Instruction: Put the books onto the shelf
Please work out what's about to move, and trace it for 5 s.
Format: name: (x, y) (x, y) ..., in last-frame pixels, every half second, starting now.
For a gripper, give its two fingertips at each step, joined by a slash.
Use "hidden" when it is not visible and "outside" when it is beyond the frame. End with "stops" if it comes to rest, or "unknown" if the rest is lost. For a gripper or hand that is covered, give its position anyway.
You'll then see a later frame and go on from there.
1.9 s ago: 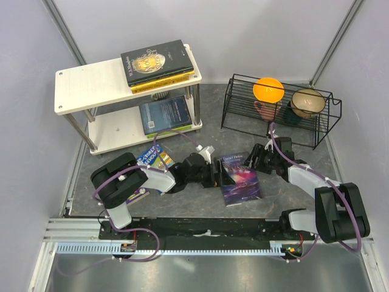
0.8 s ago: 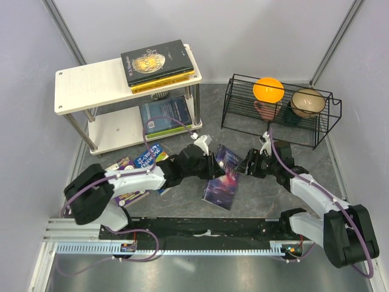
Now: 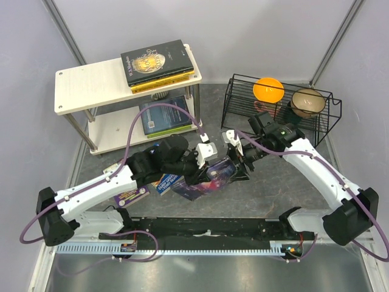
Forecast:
dark galaxy-cover book: (205, 179) (207, 179) (214, 159) (208, 161) (201, 153) (186, 144) (175, 116) (166, 78) (159, 53) (156, 58) (156, 63)
robot's left gripper: (210, 176)/(211, 179) (196, 155)/(206, 171) (190, 170)/(198, 165) (199, 167)/(202, 150) (195, 155)/(195, 154) (178, 149)/(179, 147) (168, 126)/(169, 124) (161, 76)/(162, 74) (157, 62)/(158, 60) (152, 67)/(153, 61) (149, 78)/(153, 61)
robot's right gripper: (226, 180)/(223, 167) (226, 174)/(226, 171) (239, 159)/(239, 155) (229, 159)/(229, 155) (219, 158)/(219, 154) (215, 174)/(213, 153) (222, 172)/(222, 145) (232, 160)/(238, 132) (233, 160)/(240, 133) (229, 160)/(237, 133) (226, 159)/(233, 132)

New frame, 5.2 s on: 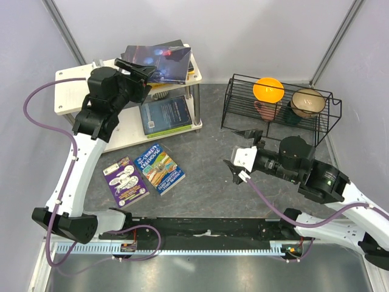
robot's left gripper: (150, 85)/(154, 68) (144, 92)/(153, 79) (113, 91)/(133, 91) (119, 90)/(139, 89) (114, 89)/(136, 88) (114, 83)/(135, 81) (120, 81)/(139, 79) (123, 80)/(140, 78) (124, 80)/(140, 77) (125, 77)/(142, 74) (125, 75)/(142, 72)
robot's right gripper: (224, 158)/(231, 131) (203, 121)/(216, 96) (181, 94)/(192, 78) (185, 85)/(194, 73) (188, 79)/(195, 71) (189, 72)/(197, 64) (191, 66)/(199, 58) (185, 70)/(197, 58) (185, 72)/(194, 63) (184, 70)/(192, 62) (184, 69)/(192, 62)

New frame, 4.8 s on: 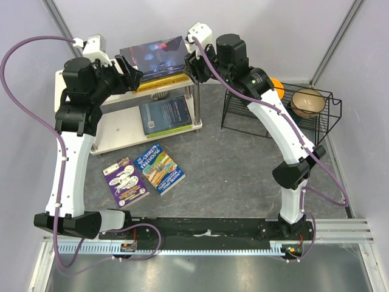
blue Treehouse book: (159, 169) (159, 169) (159, 169) (159, 169) (159, 169) (159, 169) (171, 169) (186, 171) (198, 171) (198, 170) (194, 166)
robot's left gripper: (125, 75)/(142, 73) (125, 75)/(142, 72) (117, 72)/(136, 69) (130, 141)/(147, 139) (151, 182)/(162, 173) (152, 188)/(163, 178) (159, 187)/(166, 180) (161, 169)/(172, 165) (195, 180)/(200, 200) (195, 172)/(194, 192) (188, 173)/(188, 175)
robot's right gripper: (184, 70)/(192, 62) (184, 68)/(192, 61) (185, 70)/(196, 59) (194, 132)/(200, 111) (180, 171)/(190, 163) (171, 170)/(183, 166) (173, 171)/(180, 171) (196, 162)/(199, 161) (213, 172)/(215, 171) (213, 173)/(214, 172) (212, 166)/(215, 163)

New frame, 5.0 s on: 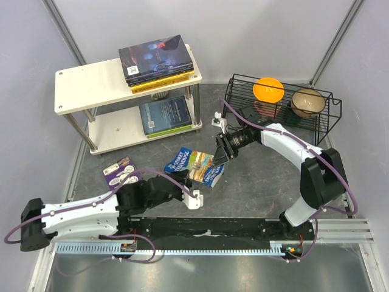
blue Treehouse book: (194, 167) (179, 145) (164, 123) (162, 119) (164, 119) (167, 120) (166, 116) (166, 113) stops
robot's left gripper: (188, 173)/(188, 175) (156, 155)/(157, 158) (154, 130)/(156, 133) (164, 119)/(165, 122) (160, 120)/(167, 135) (160, 122)/(168, 135) (160, 119)/(168, 130) (162, 118)/(170, 128) (170, 121)/(175, 130) (173, 120)/(177, 125) (174, 121)/(177, 124)
robot's right gripper: (212, 166)/(215, 163) (223, 143)/(231, 133) (229, 144)/(238, 136) (231, 142)/(239, 134) (231, 142)/(239, 134) (232, 141)/(240, 133) (233, 141)/(241, 133) stops

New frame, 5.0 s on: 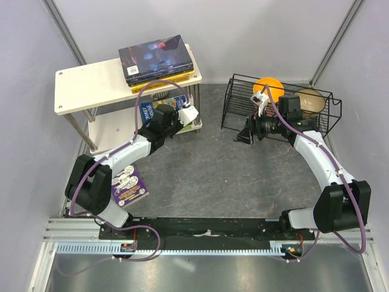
purple paperback book: (126, 182) (126, 182) (126, 182) (126, 182) (126, 182) (125, 182) (132, 184) (139, 186) (139, 186) (141, 186) (143, 186)
robot's left gripper: (174, 121)/(177, 124) (175, 122)/(176, 123) (172, 123)/(176, 127) (166, 135)/(173, 144) (138, 136)/(157, 145) (120, 147)/(141, 154) (116, 152)/(137, 157) (145, 168)/(160, 170) (137, 177)/(155, 167) (112, 171)/(119, 156) (118, 177)/(121, 169)
robot's right gripper: (234, 138)/(242, 131) (234, 138)/(243, 131) (234, 139)/(243, 132) (224, 151)/(230, 141) (173, 196)/(177, 184) (138, 188)/(148, 183) (147, 184)/(147, 184) (194, 171)/(194, 171) (171, 179)/(177, 174) (168, 183)/(174, 177) (169, 180)/(175, 174)

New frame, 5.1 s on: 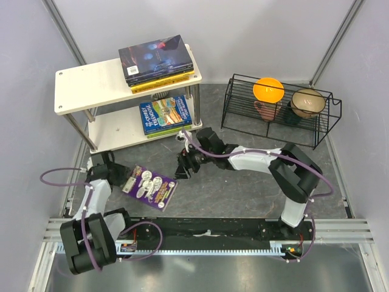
purple paperback book: (150, 188) (172, 197) (179, 200) (179, 200) (183, 196) (196, 182) (210, 180) (211, 179) (210, 174) (197, 155) (175, 129)
robot's left gripper: (127, 178)/(129, 171) (155, 188)/(159, 180) (154, 175)/(162, 164) (160, 212)/(173, 201) (167, 209)/(175, 199) (177, 186)/(186, 181) (191, 172)/(196, 195) (204, 181)/(198, 201) (201, 179)/(200, 180) (180, 163)/(180, 166) (150, 129)/(151, 132)
robot's right gripper: (174, 178)/(180, 169) (199, 190)/(202, 178) (197, 193)/(201, 185) (191, 189)/(196, 183) (188, 191)/(192, 187) (204, 173)/(204, 173) (218, 172)/(218, 171) (216, 170)/(216, 170) (218, 167)/(218, 166) (218, 155)/(221, 143) (229, 146)/(235, 136)

